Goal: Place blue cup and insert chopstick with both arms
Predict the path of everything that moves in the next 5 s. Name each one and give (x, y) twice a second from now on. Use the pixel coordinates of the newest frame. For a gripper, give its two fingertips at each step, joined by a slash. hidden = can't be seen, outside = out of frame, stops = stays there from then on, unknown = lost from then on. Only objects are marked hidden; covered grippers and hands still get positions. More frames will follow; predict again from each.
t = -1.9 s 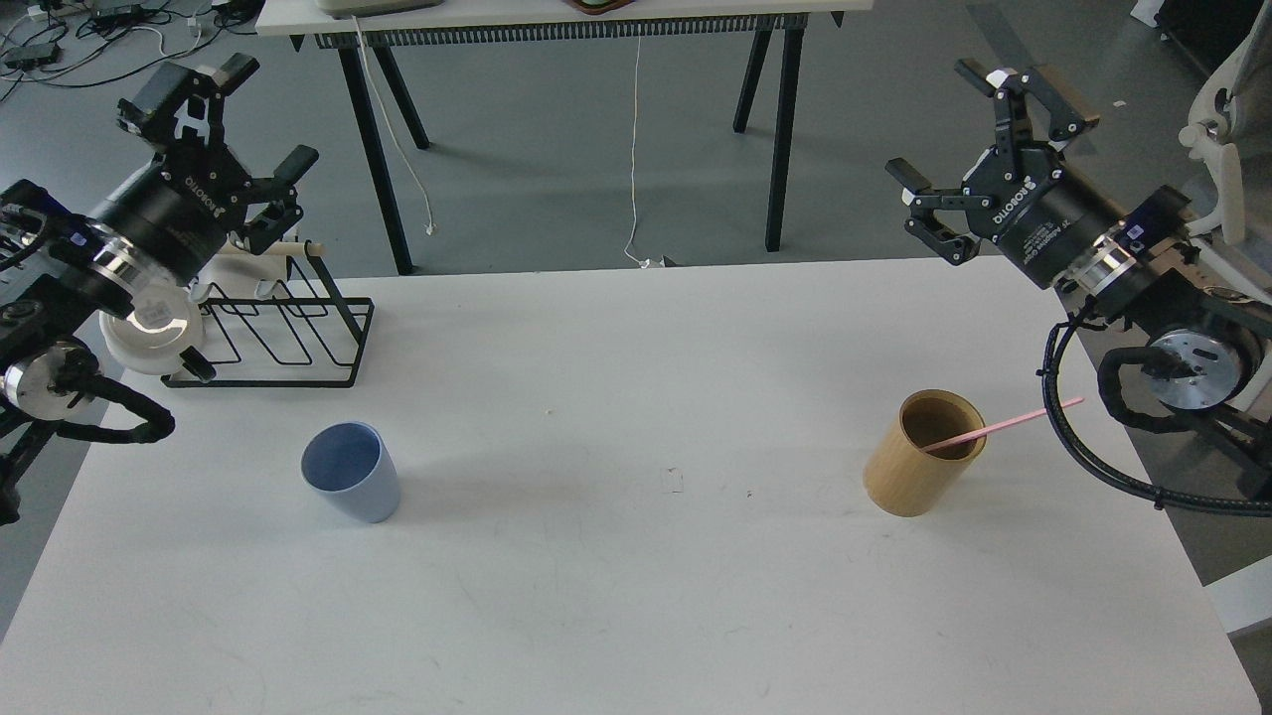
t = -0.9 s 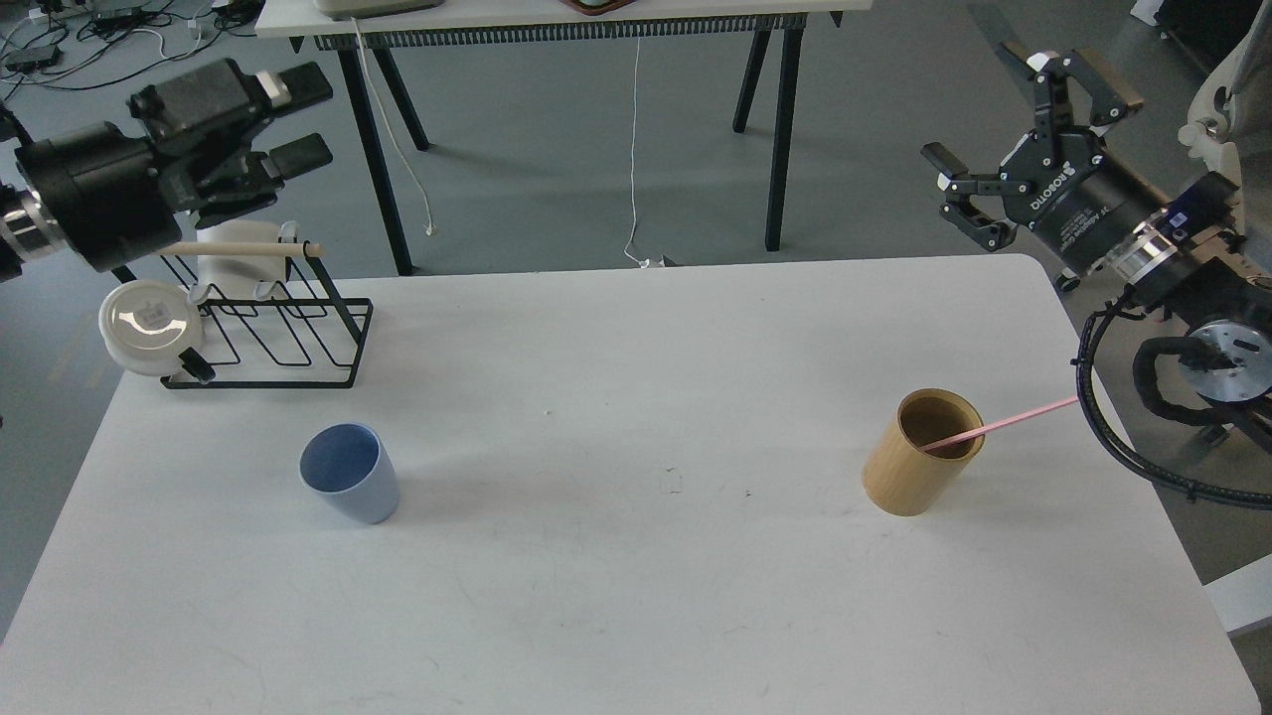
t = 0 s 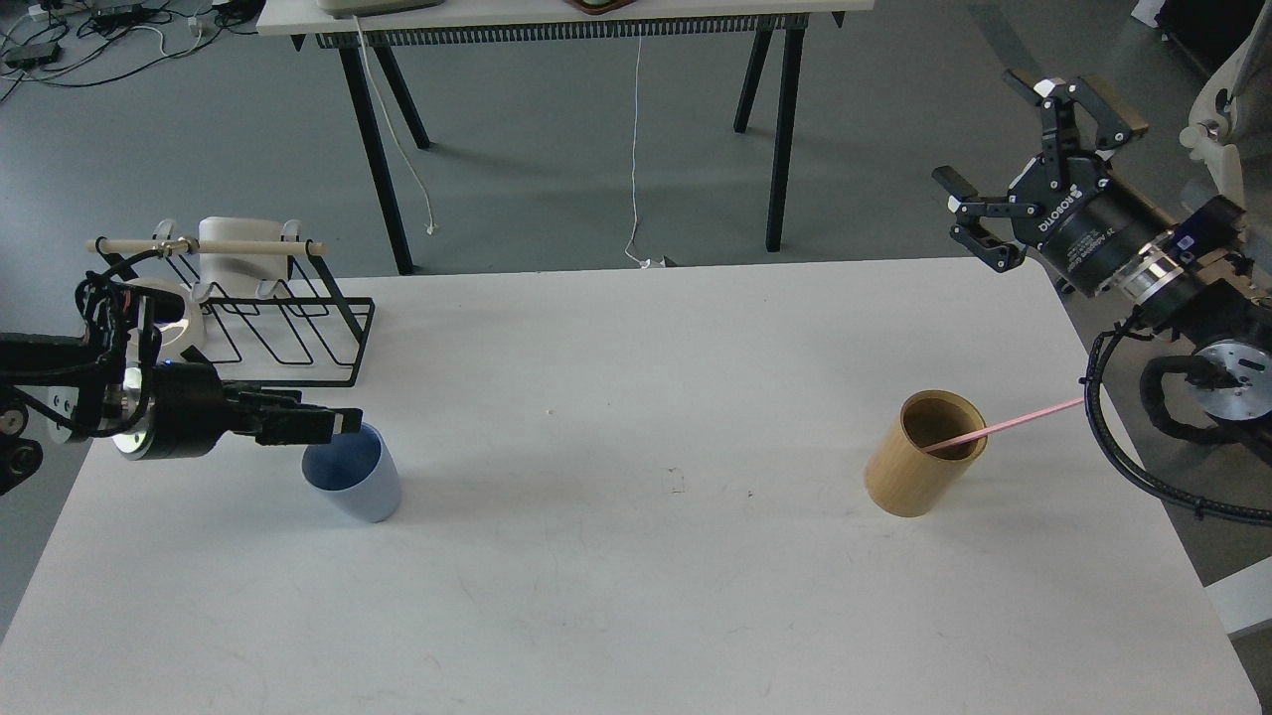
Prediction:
blue cup: (352, 473) (352, 473) (358, 473) (387, 447) (560, 411) (630, 424) (649, 440) (645, 436) (634, 444) (628, 453) (628, 456)
robot's left gripper: (353, 418)/(295, 401) (342, 455)/(287, 444) (345, 461)/(340, 460) (341, 436)/(341, 436) (557, 359)/(557, 359) (619, 398)/(619, 398) (640, 408)/(640, 408) (622, 400)/(622, 400) (616, 410)/(614, 408) (618, 427)/(615, 424) (616, 426)/(613, 423)
robot's right gripper: (1008, 75)/(941, 165) (1013, 78)/(946, 167) (1023, 82)/(955, 171) (1023, 84)/(955, 173) (1174, 39)/(1084, 131) (1169, 58)/(1082, 148) (1163, 69)/(1076, 157) (1159, 75)/(1073, 162) stops

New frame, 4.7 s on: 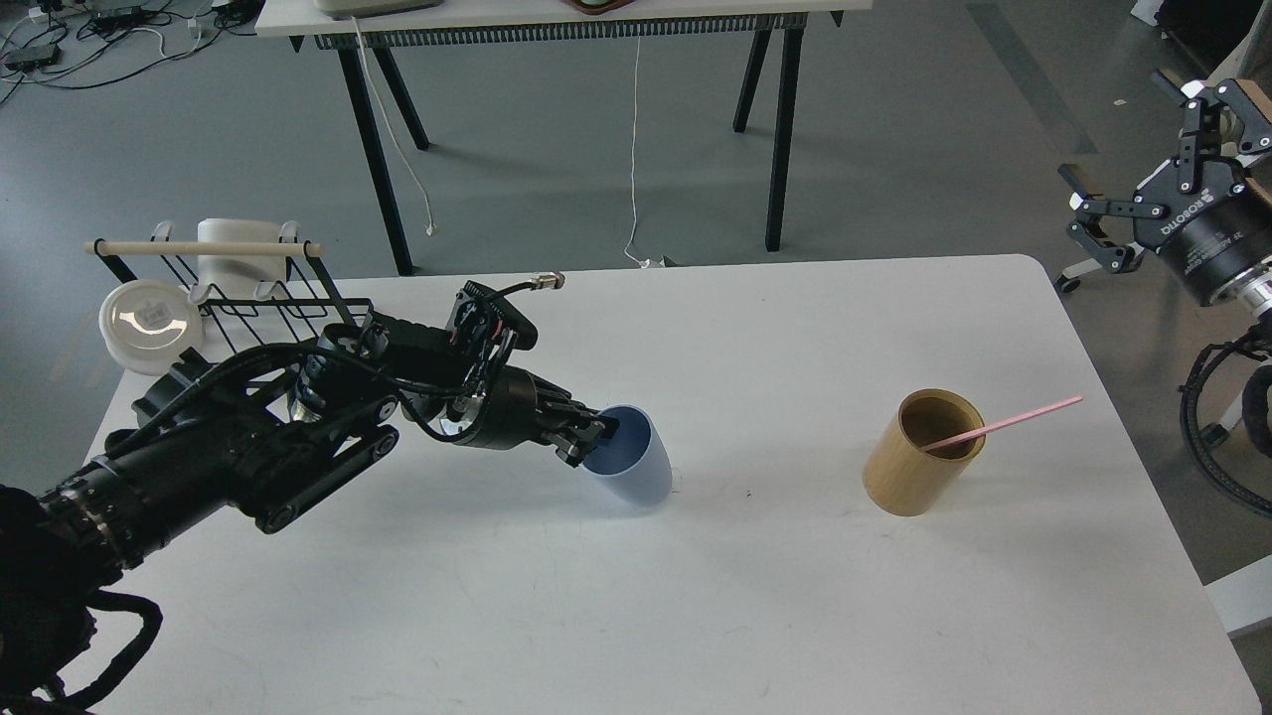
robot's left gripper: (611, 425)/(608, 422) (615, 427)/(611, 423) (611, 428)/(604, 422) (612, 425)/(603, 416) (627, 395)/(606, 378) (618, 338)/(573, 322) (529, 114)/(533, 178) (510, 62)/(532, 139) (508, 78)/(530, 154) (501, 90)/(522, 165) (507, 95)/(528, 170)
robot's right gripper: (1155, 75)/(1069, 162) (1154, 75)/(1068, 162) (1153, 80)/(1068, 166) (1148, 82)/(1063, 168) (1143, 79)/(1058, 164) (1144, 73)/(1063, 162) (1160, 140)/(1155, 215) (1109, 361)/(1166, 367) (1060, 400)/(1114, 399) (1027, 403)/(1062, 404) (1039, 399)/(1062, 401)

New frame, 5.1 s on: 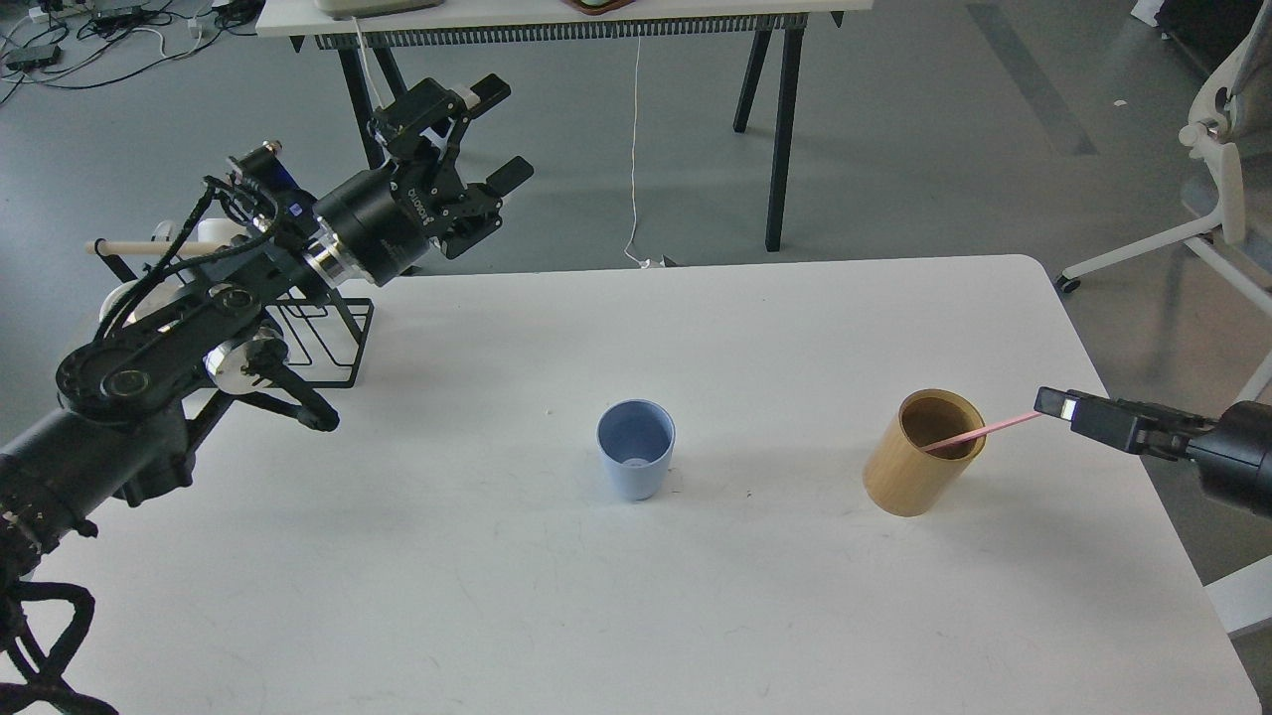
pink chopstick: (996, 427) (996, 427) (995, 425) (990, 411) (992, 384) (992, 350) (917, 284) (773, 260) (736, 257) (725, 283) (722, 351)
robot's left gripper: (507, 96)/(527, 171) (504, 103)/(524, 177) (503, 110)/(522, 185) (501, 120)/(521, 193) (524, 125)/(543, 199) (539, 130)/(558, 204) (533, 128)/(552, 202) (521, 122)/(541, 196) (520, 122)/(541, 196) (526, 126)/(547, 200) (514, 130)/(535, 203)
robot's right gripper: (1040, 399)/(1061, 401) (1045, 402)/(1059, 403) (1051, 401)/(1055, 401) (1056, 387)/(1058, 388) (1080, 347)/(1082, 348) (1083, 291)/(1084, 291) (1074, 222)/(1074, 222) (878, 202)/(878, 202) (821, 185)/(821, 186) (796, 214)/(797, 214) (786, 279)/(786, 279)

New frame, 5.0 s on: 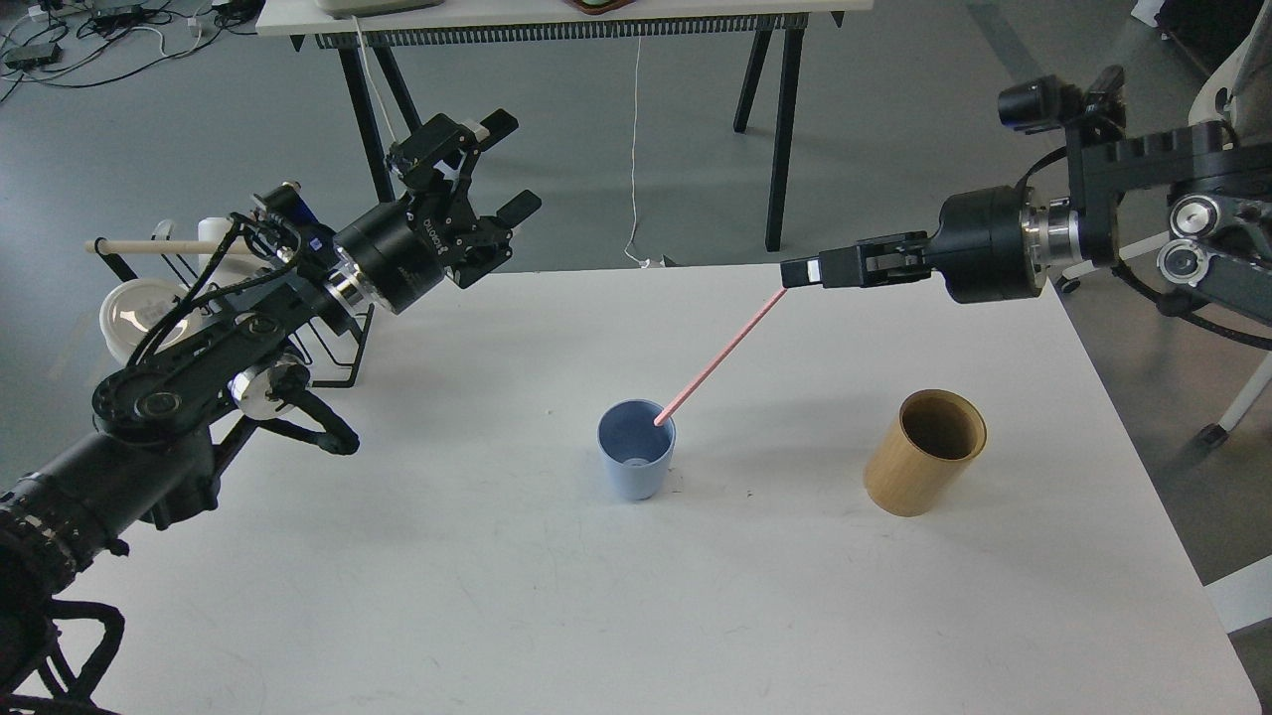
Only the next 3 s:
pink chopstick: (721, 353) (682, 399) (657, 436) (642, 463) stops
robot's left gripper: (514, 130)/(534, 203) (512, 131)/(533, 205) (512, 132)/(533, 206) (501, 130)/(521, 204) (450, 126)/(477, 201) (332, 127)/(383, 200) unknown
robot's right gripper: (784, 281)/(784, 281) (738, 306)/(746, 304) (730, 308)/(751, 303) (782, 164)/(819, 195) (1021, 13)/(959, 116) (962, 49)/(883, 143) unknown

